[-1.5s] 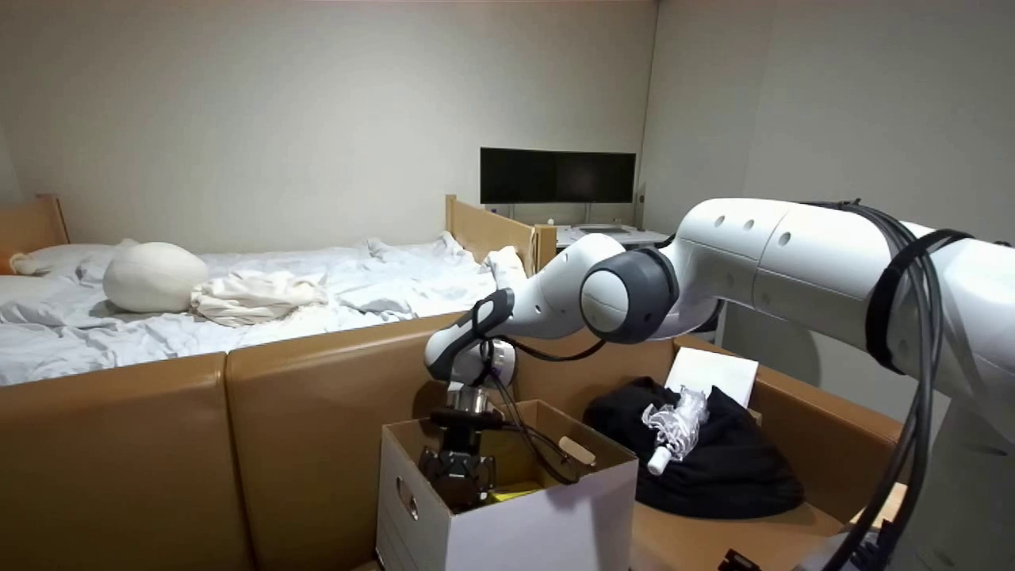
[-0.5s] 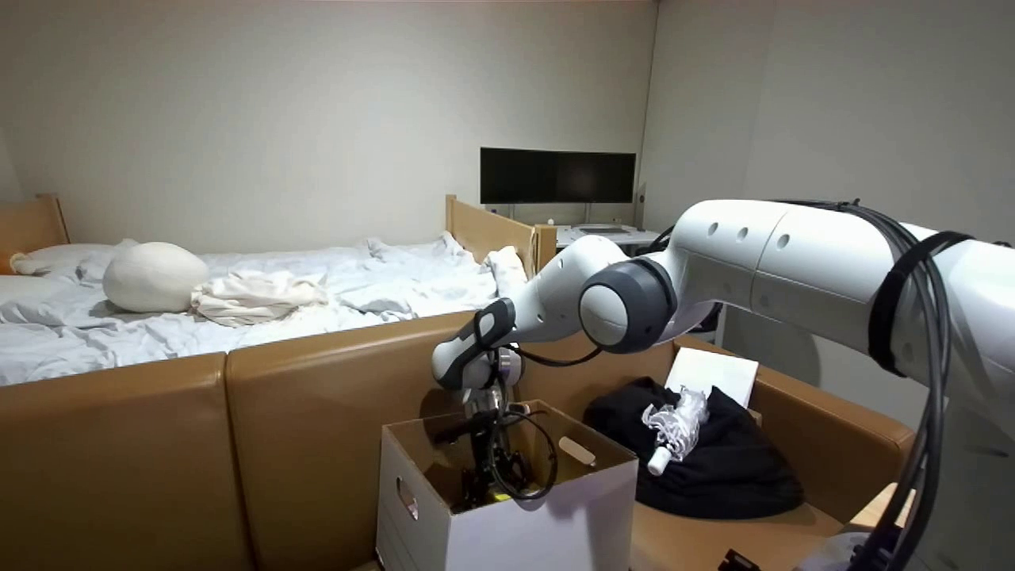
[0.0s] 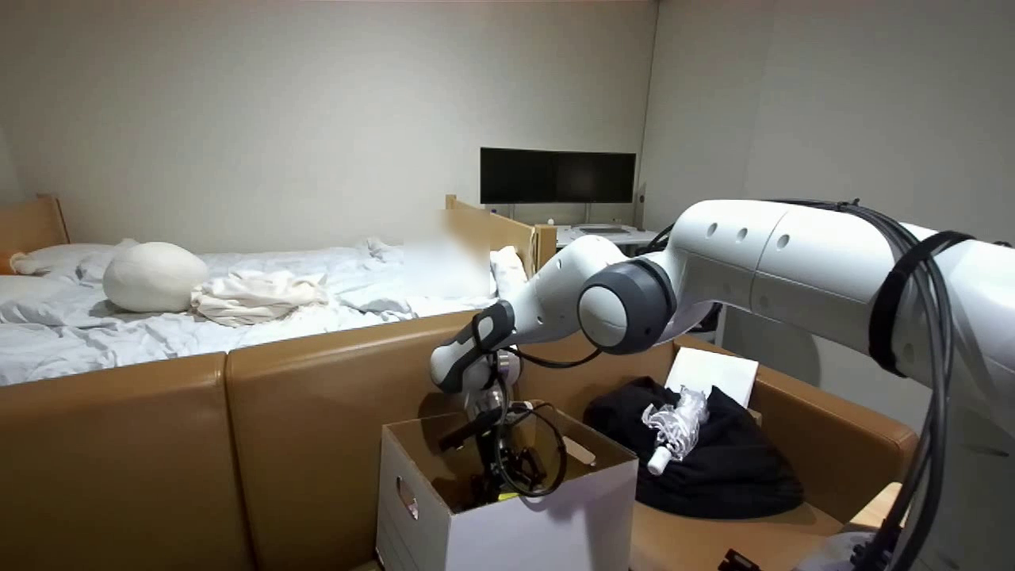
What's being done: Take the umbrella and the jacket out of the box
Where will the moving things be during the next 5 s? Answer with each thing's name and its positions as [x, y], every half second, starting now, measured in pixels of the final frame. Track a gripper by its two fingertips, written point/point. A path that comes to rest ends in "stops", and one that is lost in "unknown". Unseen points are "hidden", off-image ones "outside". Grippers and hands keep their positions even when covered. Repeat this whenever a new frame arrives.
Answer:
gripper: [540, 509]/[503, 527] [522, 513]/[483, 523] [500, 521]/[459, 524] [493, 524]/[452, 524] [506, 530]/[466, 527] [508, 544]/[468, 537] [504, 542]/[469, 528] stops

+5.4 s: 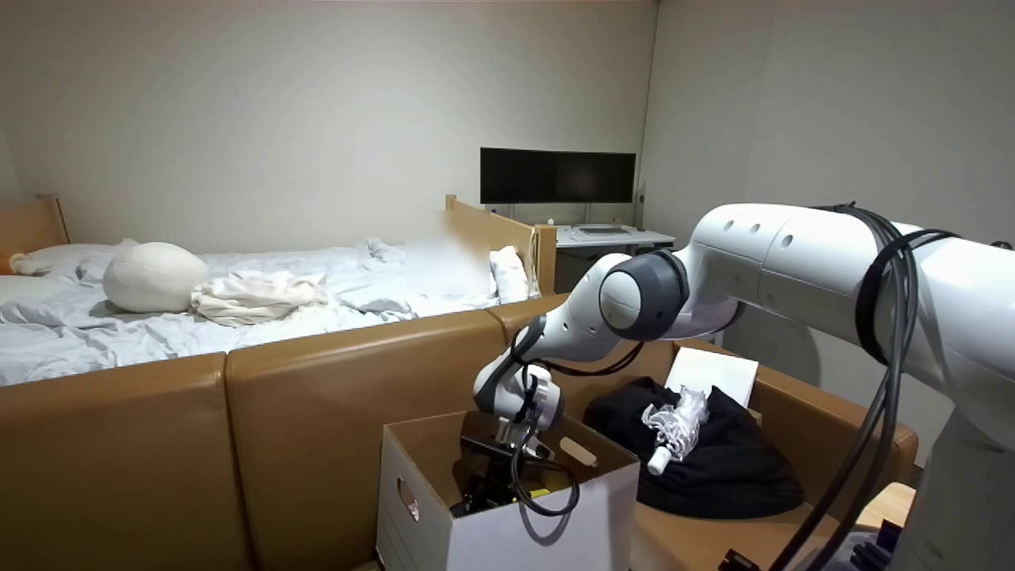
gripper: [502, 543]/[470, 526] [502, 544]/[470, 527] [506, 545]/[474, 528] [505, 549]/[477, 532] [503, 550]/[479, 532] [498, 553]/[481, 532] [502, 548]/[486, 530] [519, 535]/[498, 531] [522, 538]/[499, 535] [524, 543]/[500, 541] [529, 543]/[505, 543]

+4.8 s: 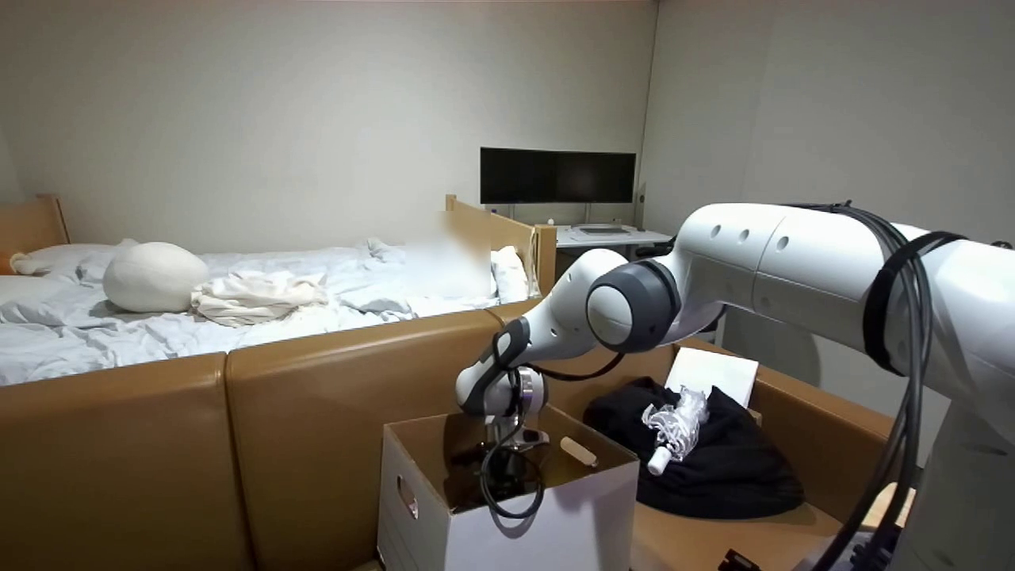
gripper: [527, 543]/[503, 542] [537, 546]/[513, 549] [540, 547]/[515, 552] [540, 548]/[515, 552] [534, 551]/[507, 556] [523, 555]/[493, 556] [515, 556]/[485, 554] [522, 557]/[492, 553] [522, 559]/[499, 555] [516, 558]/[508, 557] [514, 558]/[512, 557]

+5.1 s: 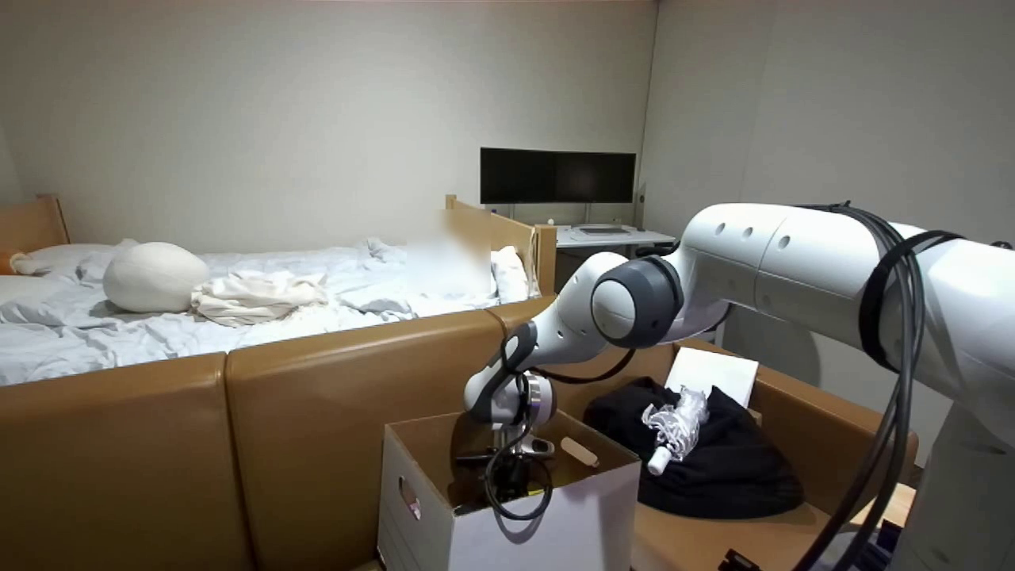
dark navy jacket with white stripes: hidden hidden [504, 550] [510, 552] [516, 551] [518, 549] [519, 544] [519, 535] [519, 522] [520, 509] [523, 496]
green blister package with white back: hidden hidden hidden [500, 565] [500, 560] [502, 553] [505, 539] [506, 516] [500, 490] [495, 463] [494, 438]
gripper: [514, 558]/[512, 557] [515, 559]/[513, 559] [522, 562]/[520, 562] [534, 569]/[532, 569] [545, 563]/[543, 564] [546, 557]/[543, 557] [547, 531]/[544, 531] [550, 512]/[547, 513] [537, 486]/[534, 486] [533, 450]/[530, 449] [543, 421]/[541, 420]

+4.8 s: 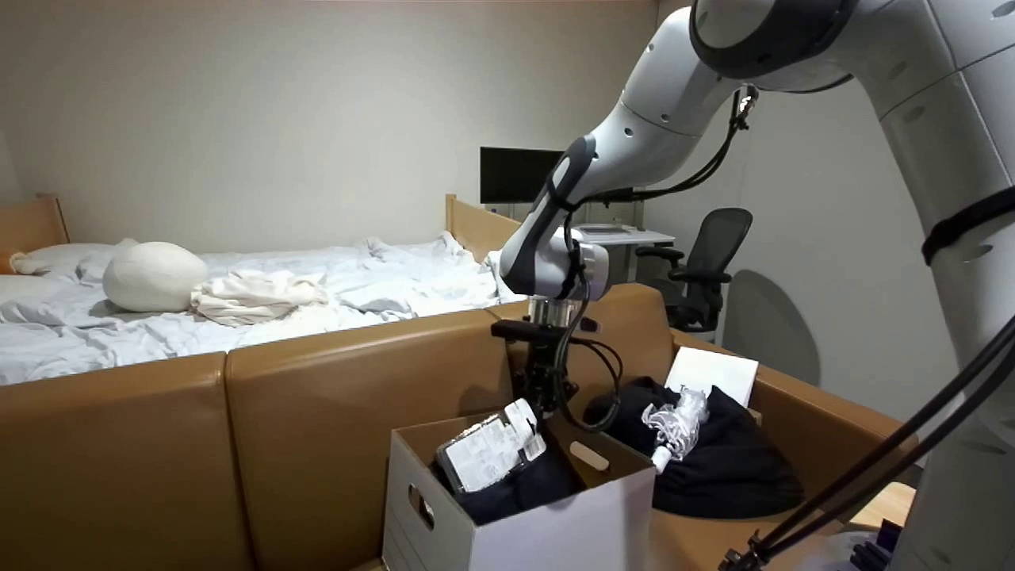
dark navy jacket with white stripes: [520, 501] [528, 488] [536, 474] [539, 468] [542, 453] [554, 373] [591, 290] [676, 244] [718, 234] [713, 257] [672, 333]
green blister package with white back: [492, 447] [498, 424] [504, 401] [505, 394] [507, 371] [517, 255] [570, 172] [658, 142] [702, 131] [692, 157] [665, 236]
gripper: [540, 432]/[537, 431] [547, 404]/[544, 403] [557, 380]/[555, 379] [561, 357]/[557, 356] [558, 358]/[555, 357] [559, 252]/[557, 251] [603, 162]/[601, 160] [685, 120]/[684, 118] [725, 101]/[725, 99] [709, 125]/[709, 124] [675, 207]/[674, 206]

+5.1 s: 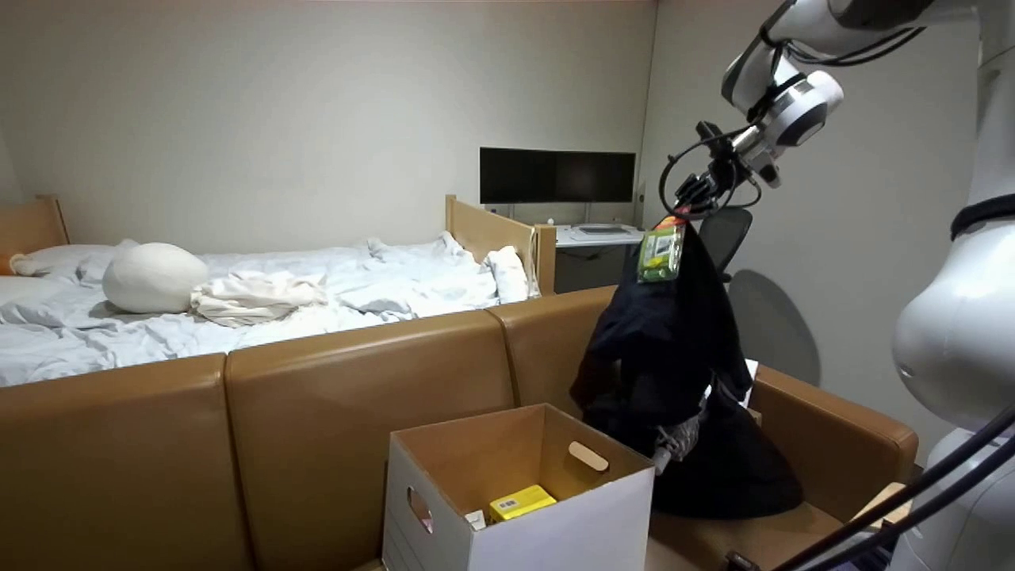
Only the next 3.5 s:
dark navy jacket with white stripes: [666, 344] [662, 377] [657, 384] stops
green blister package with white back: [661, 247] [641, 326] hidden hidden hidden hidden hidden hidden
gripper: [671, 220]/[670, 219] [643, 300]/[642, 298] [640, 328]/[634, 320] [650, 330]/[634, 311] [691, 324]/[659, 310] [710, 305]/[670, 297] [717, 295]/[672, 296] [715, 297]/[670, 298]

